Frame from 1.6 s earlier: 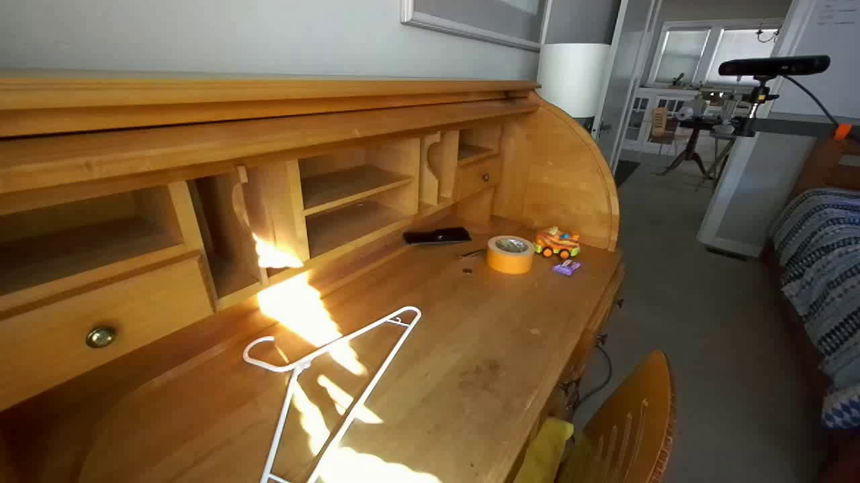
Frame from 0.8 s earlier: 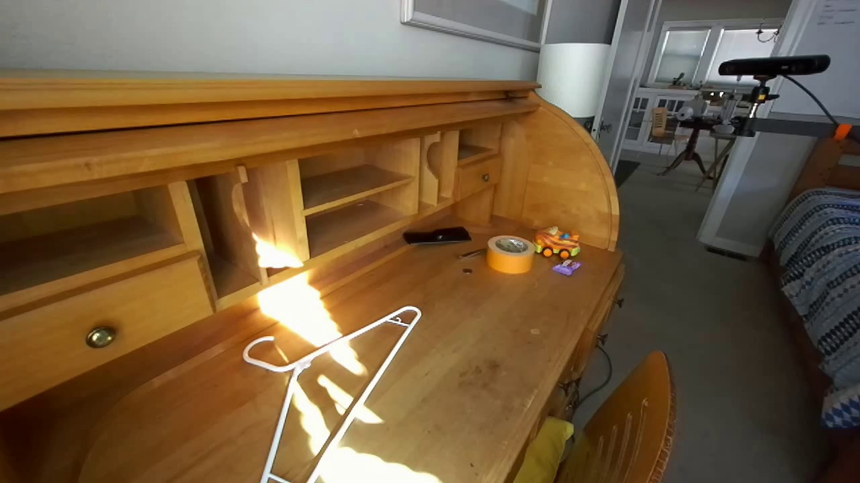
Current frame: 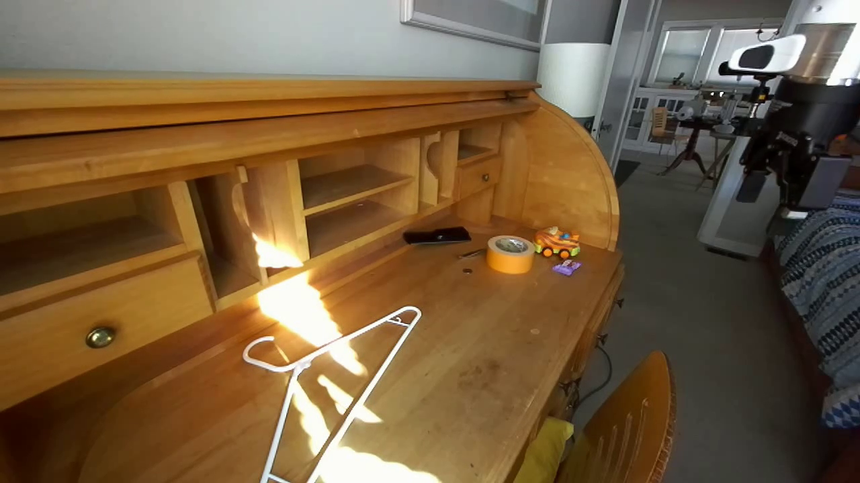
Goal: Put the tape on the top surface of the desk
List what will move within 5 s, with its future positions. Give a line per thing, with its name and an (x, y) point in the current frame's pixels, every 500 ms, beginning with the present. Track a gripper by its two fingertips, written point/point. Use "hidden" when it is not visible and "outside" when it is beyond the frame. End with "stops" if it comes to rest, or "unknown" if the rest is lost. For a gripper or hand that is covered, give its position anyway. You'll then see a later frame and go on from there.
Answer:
gripper: (746, 201)/(778, 231) (670, 182)/(694, 203) (610, 176)/(632, 197) (607, 175)/(628, 196) (576, 177)/(589, 201) (550, 200)/(558, 219) (544, 206)/(552, 225) (540, 235)/(549, 255) (524, 243)/(537, 263) (513, 249)/(529, 268) (509, 262)/(519, 274)

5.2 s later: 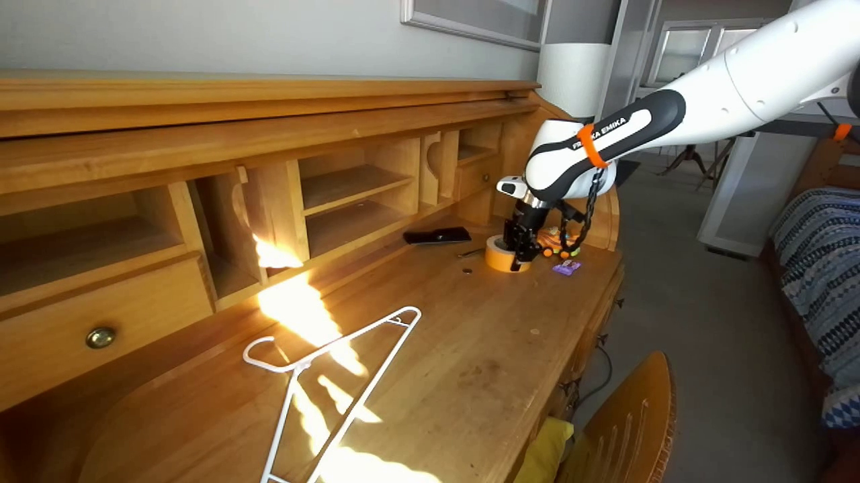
orange tape roll: (508, 254) (523, 236) (538, 219) (550, 190) (556, 135) (559, 90) (532, 79) (508, 68) (497, 59) (493, 66) (476, 59)
gripper: (508, 264)/(515, 272) (499, 253)/(503, 259) (519, 230)/(524, 235) (560, 209)/(564, 213) (561, 146)/(563, 149) (560, 99)/(563, 102) (535, 92)/(539, 94) (509, 73)/(512, 76) (497, 67)/(499, 70) (496, 77)/(498, 80) (475, 70)/(476, 74)

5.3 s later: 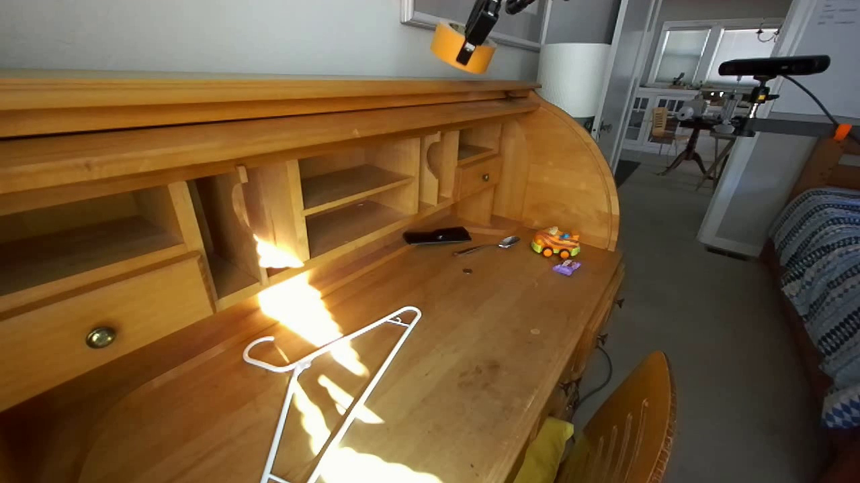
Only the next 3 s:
orange tape roll: (462, 47) (455, 55) (448, 62) (443, 67) stops
gripper: (461, 59)/(461, 63) (442, 63)/(441, 68) (434, 47)/(433, 58) (448, 10)/(440, 29) outside outside outside

